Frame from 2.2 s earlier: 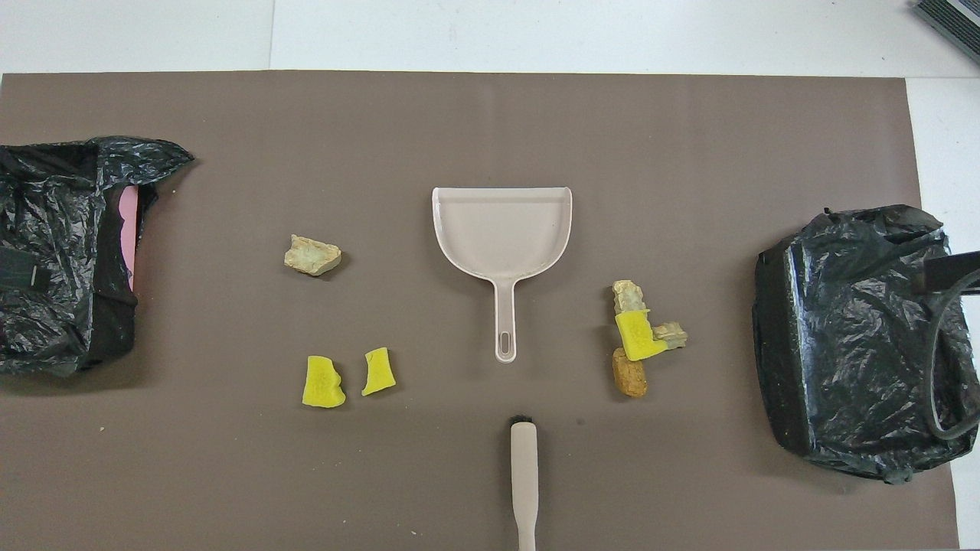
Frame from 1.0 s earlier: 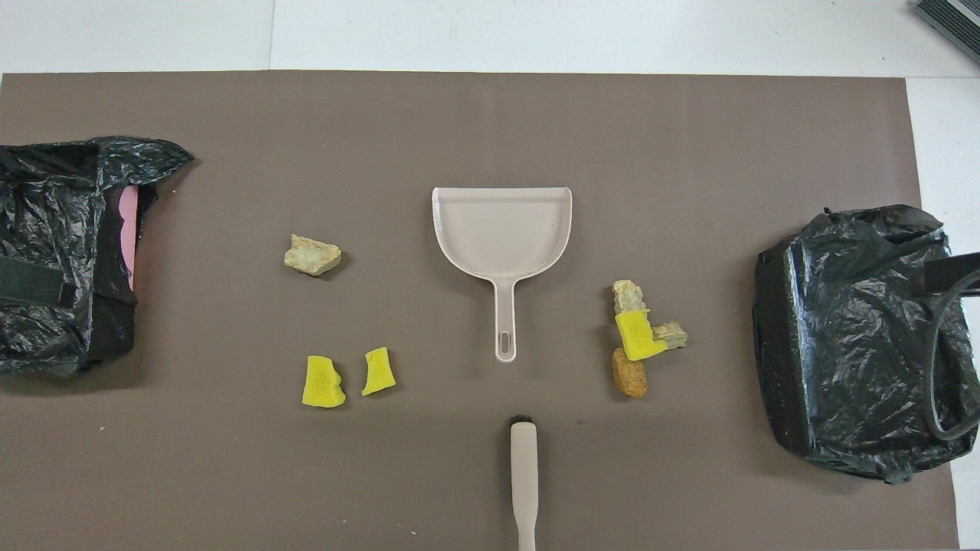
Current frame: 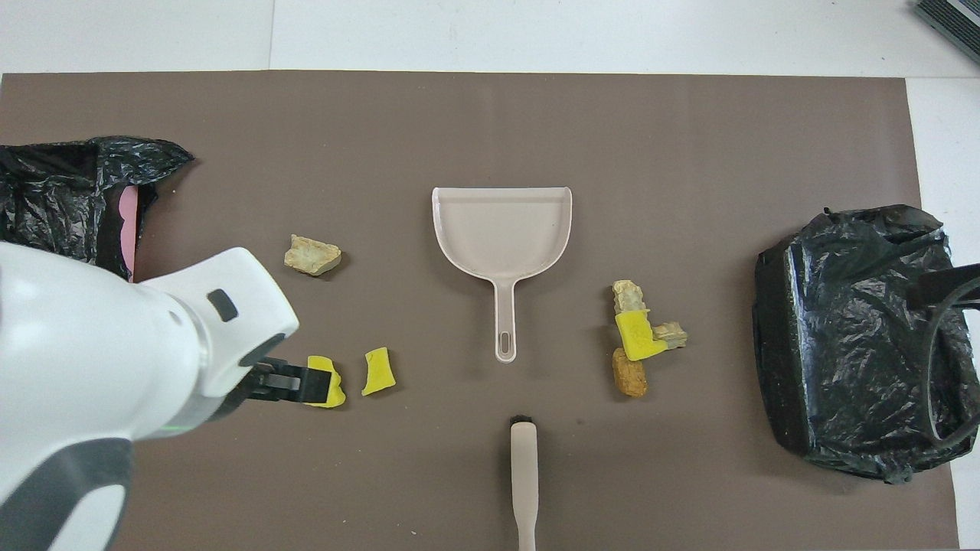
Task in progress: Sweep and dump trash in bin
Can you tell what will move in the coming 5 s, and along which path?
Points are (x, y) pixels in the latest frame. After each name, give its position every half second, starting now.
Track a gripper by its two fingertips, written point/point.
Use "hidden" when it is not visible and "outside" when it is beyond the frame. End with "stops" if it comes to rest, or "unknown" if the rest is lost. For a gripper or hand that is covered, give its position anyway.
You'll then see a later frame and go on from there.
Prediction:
beige hand brush: (524, 496) (524, 496) (524, 496) (524, 496) (524, 496) (524, 496) (526, 496) (502, 468) (460, 421) (357, 334) (262, 253)
robot's left gripper: (303, 380)/(214, 367) (448, 446)/(370, 436) (515, 513)/(447, 501) (545, 533)/(481, 524) outside/(487, 541) outside outside (525, 540)/(508, 539) (470, 472)/(452, 472) (365, 373)/(348, 372) (267, 293)/(250, 291)
robot's right gripper: outside/(915, 299) outside/(913, 304) outside/(913, 310) outside/(913, 312) outside/(913, 314) outside/(911, 317) outside/(912, 318) outside/(912, 319) outside/(899, 318) (869, 282)/(784, 271) (661, 242)/(596, 229)

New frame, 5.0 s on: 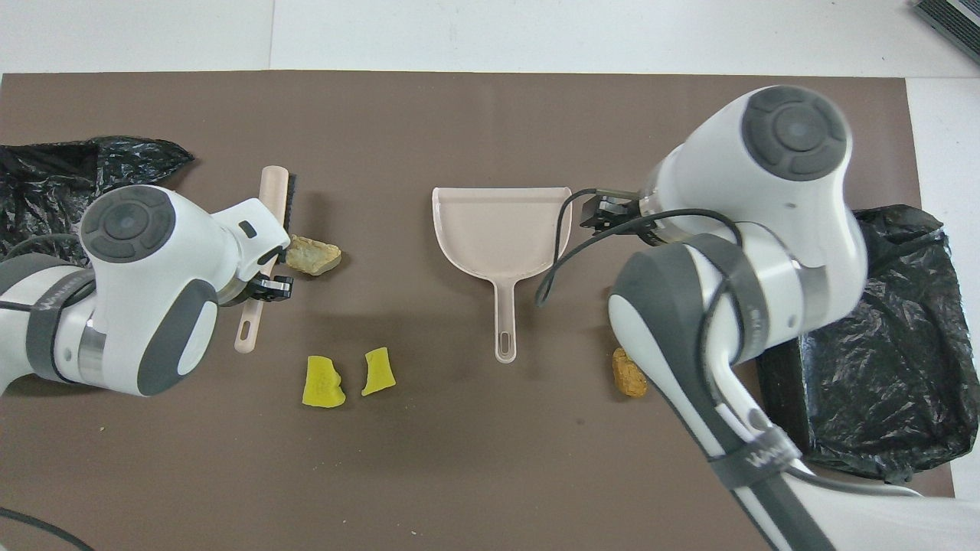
beige dustpan: (502, 249) (502, 249) (502, 249) (502, 249) (501, 247) (503, 238) (500, 305) (500, 365) (510, 366) (514, 366) (519, 365)
beige hand brush: (262, 253) (223, 241) (225, 249) (230, 259) (234, 264) (238, 266) (257, 273) (308, 295) (398, 339) (412, 364) (344, 381)
large tan stone: (312, 256) (312, 256) (312, 256) (312, 256) (312, 256) (312, 256) (320, 261) (360, 283) (458, 339) (519, 378) (523, 376)
robot's left gripper: (267, 293)/(250, 291) (205, 278)/(189, 275) (217, 288)/(201, 283) (224, 294)/(208, 289) (225, 301)/(210, 296) (228, 302)/(213, 297) (239, 304)/(224, 298) (285, 325)/(272, 318) (393, 380)/(380, 372) (416, 401)/(400, 397) (341, 406)/(323, 409)
robot's right gripper: (661, 242)/(596, 229) (540, 275)/(480, 273) (530, 302)/(474, 302) (526, 314)/(482, 315) (515, 311)/(497, 312) (556, 286)/(540, 297) (574, 333)/(566, 350) (580, 386)/(574, 405) (587, 387)/(581, 406) stops

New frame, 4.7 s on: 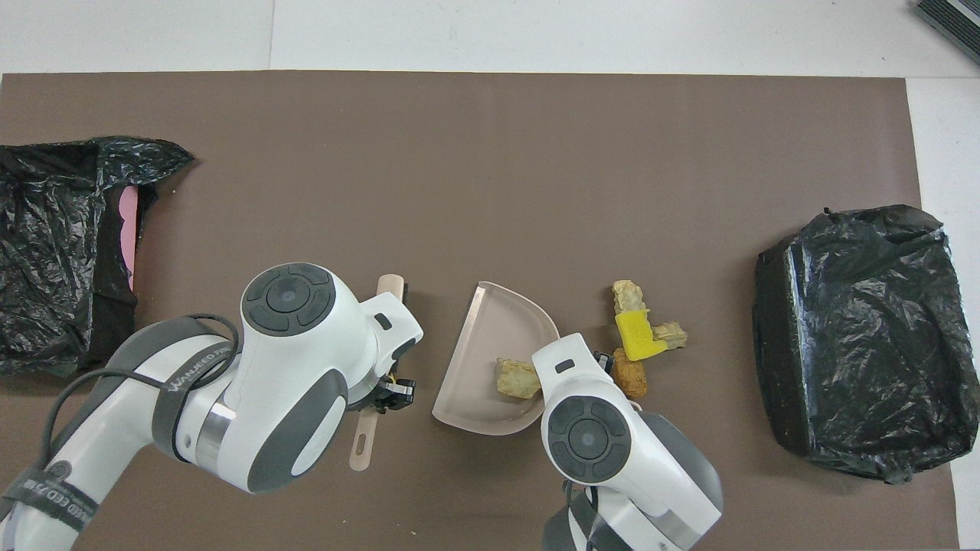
beige dustpan: (514, 366) (522, 364) (530, 364) (530, 364) (530, 364) (530, 364) (531, 363) (530, 361) (531, 353) (567, 339) (716, 339)
beige hand brush: (378, 367) (319, 391) (277, 447) (328, 433) (395, 423) (459, 411) (482, 375) (453, 356) (424, 347) (432, 406) (448, 451)
large tan stone: (519, 378) (527, 375) (534, 374) (534, 373) (534, 373) (540, 378) (543, 377) (543, 375) (540, 367) (578, 358) (722, 363)
wide yellow sponge piece: hidden hidden (323, 383) (352, 370) (425, 364) (494, 364) (517, 342) (516, 323) (513, 304) (551, 287) (692, 282)
small yellow sponge piece: hidden (378, 372) (378, 372) (395, 368) (459, 366) (502, 379) (509, 360) (508, 354) (505, 343) (538, 329) (677, 329)
robot's left gripper: (381, 404)/(363, 403) (322, 422)/(303, 427) (299, 470)/(282, 477) (344, 453)/(328, 461) (409, 458)/(393, 459) (470, 452)/(453, 450) (492, 417)/(476, 414) (472, 374)/(456, 374) (428, 382)/(412, 382) (443, 448)/(427, 449) (462, 502)/(445, 503)
robot's right gripper: (590, 386)/(584, 404) (598, 380)/(593, 399) (606, 376)/(601, 395) (606, 376)/(601, 395) (606, 376)/(601, 395) (606, 376)/(601, 395) (607, 376)/(602, 394) (609, 374)/(604, 392) (609, 369)/(603, 387) (653, 362)/(646, 382) (820, 360)/(814, 383)

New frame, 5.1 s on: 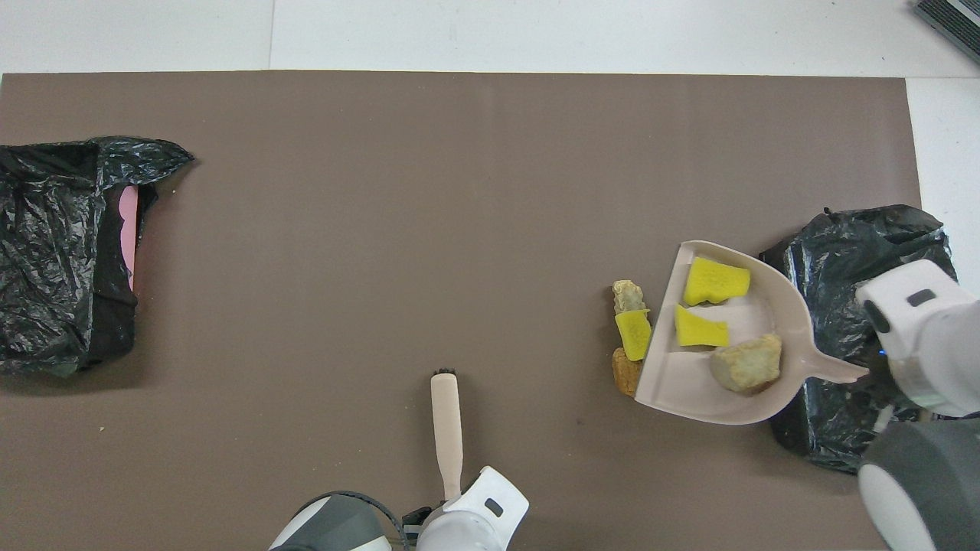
beige dustpan: (741, 340) (857, 363) (972, 387) hidden (972, 386) (964, 369) (883, 331) (773, 280) (650, 241) (506, 204) (462, 220)
large tan stone: (746, 364) hidden hidden (909, 381) (843, 362) (830, 358) hidden (830, 358) hidden (830, 358) (830, 358)
wide yellow sponge piece: (715, 282) (830, 303) (944, 325) (910, 331) (875, 311) (868, 308) hidden (868, 308) hidden (868, 308) (868, 308)
small yellow sponge piece: (700, 329) (816, 352) (932, 374) (876, 408) (879, 417) (883, 416) (884, 415) (884, 415) hidden (884, 415) (884, 415)
robot's left gripper: (463, 506)/(446, 507) (469, 515)/(453, 516) (466, 518)/(448, 520) (481, 504)/(421, 510) (439, 403)/(371, 400) (325, 285)/(244, 274) (148, 246)/(50, 234) (79, 245)/outside (58, 241)/outside (45, 257)/outside (49, 257)/outside
robot's right gripper: (851, 364)/(845, 387) outside outside outside outside outside outside (857, 362)/(833, 376) (692, 330)/(667, 336) (518, 285)/(497, 285) (455, 299)/(436, 300)

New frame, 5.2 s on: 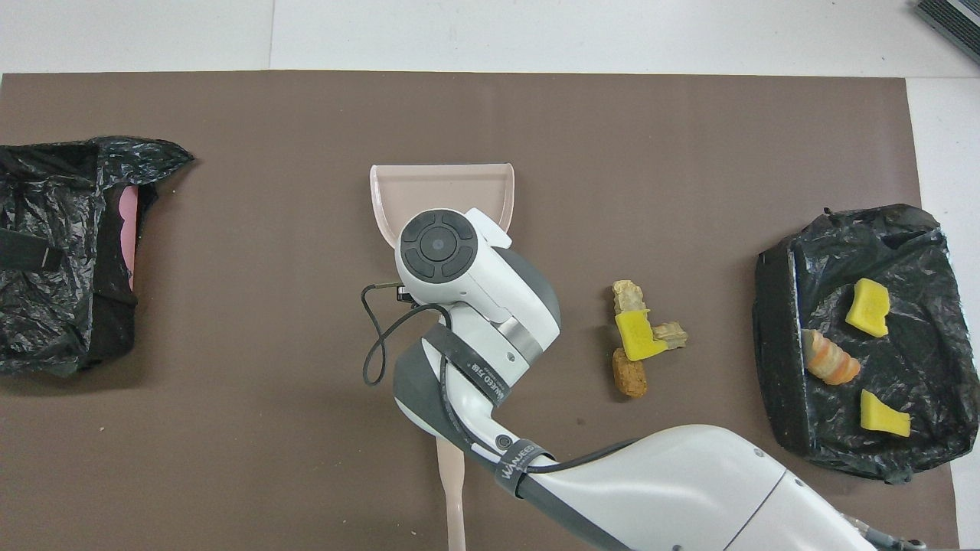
beige dustpan: (443, 227) (450, 227) (450, 227) (450, 227) (450, 227) (450, 227) (450, 227) (450, 227) (451, 226) (462, 217) (447, 228)
robot's left gripper: (49, 258)/outside (53, 262)/outside (73, 261)/outside (217, 224)/(135, 208) (380, 222)/(312, 210) (468, 265)/(409, 257) (479, 293)/(423, 288) (476, 288)/(431, 285) (472, 288)/(435, 286) (454, 283)/(435, 279) (407, 287)/(391, 275)
robot's right gripper: (456, 297)/(437, 298) (471, 287)/(433, 291) (527, 298)/(465, 303) (514, 447)/(446, 460) (509, 547)/outside (494, 547)/outside (487, 542)/outside (465, 539)/(442, 544) outside (486, 548)/(480, 549) (485, 541)/(479, 542)

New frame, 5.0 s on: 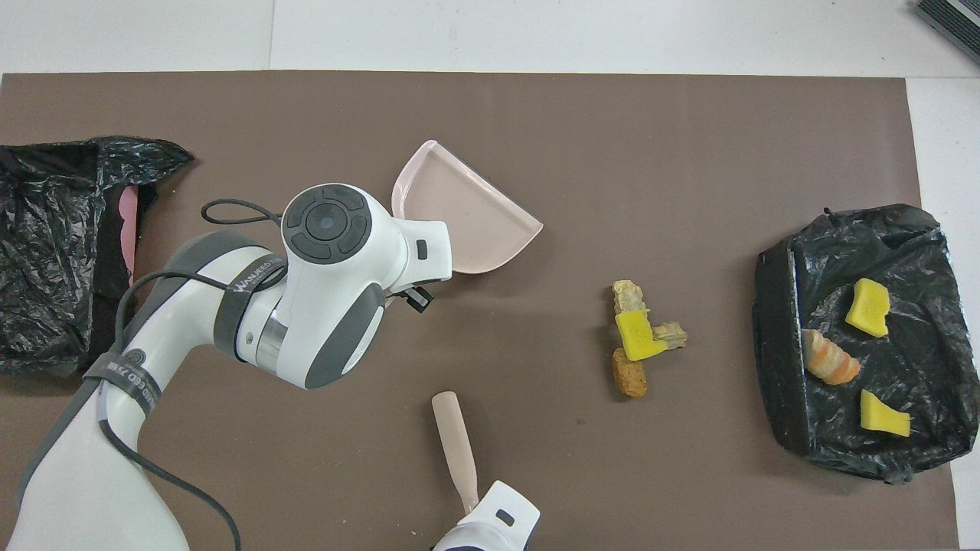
beige dustpan: (447, 228) (459, 259) (452, 275) (448, 282) (446, 284) (457, 305) (470, 330) (474, 334) (481, 343) stops
beige hand brush: (462, 473) (460, 473) (459, 475) (454, 477) (481, 476) (599, 431) (723, 374) (695, 370) (639, 372) (576, 375) (559, 376)
notched yellow sponge piece: (639, 337) (639, 337) (639, 337) (639, 337) (639, 337) (639, 337) (639, 337) (639, 338) (592, 347) (518, 360) (493, 367)
pale rough stone: (628, 298) (628, 298) (628, 298) (628, 298) (628, 298) (628, 298) (628, 298) (626, 299) (588, 299) (532, 301) (511, 306)
small tan stone: (668, 335) (668, 335) (668, 335) (668, 335) (668, 335) (668, 335) (667, 334) (660, 332) (609, 339) (541, 342) (516, 341)
orange-brown lump: (629, 373) (629, 373) (629, 373) (629, 373) (629, 373) (629, 373) (629, 373) (629, 373) (600, 381) (550, 391) (531, 392)
robot's left gripper: (407, 287)/(391, 275) (386, 291)/(381, 272) (379, 302)/(374, 283) (375, 310)/(371, 291) (374, 312)/(369, 293) (382, 322)/(378, 303) (397, 349)/(395, 329) (399, 355)/(395, 336) (409, 368)/(406, 349) (404, 370)/(401, 351) (401, 368)/(398, 349)
robot's right gripper: (485, 541)/(479, 542) (483, 537)/(462, 541) (482, 535)/(450, 541) (469, 534)/(452, 537) (483, 543)/(466, 546) (623, 530)/(603, 534) (741, 421)/(723, 422) (715, 419)/(699, 422) (664, 415)/(650, 418) (580, 420)/(566, 424) (613, 419)/(597, 423)

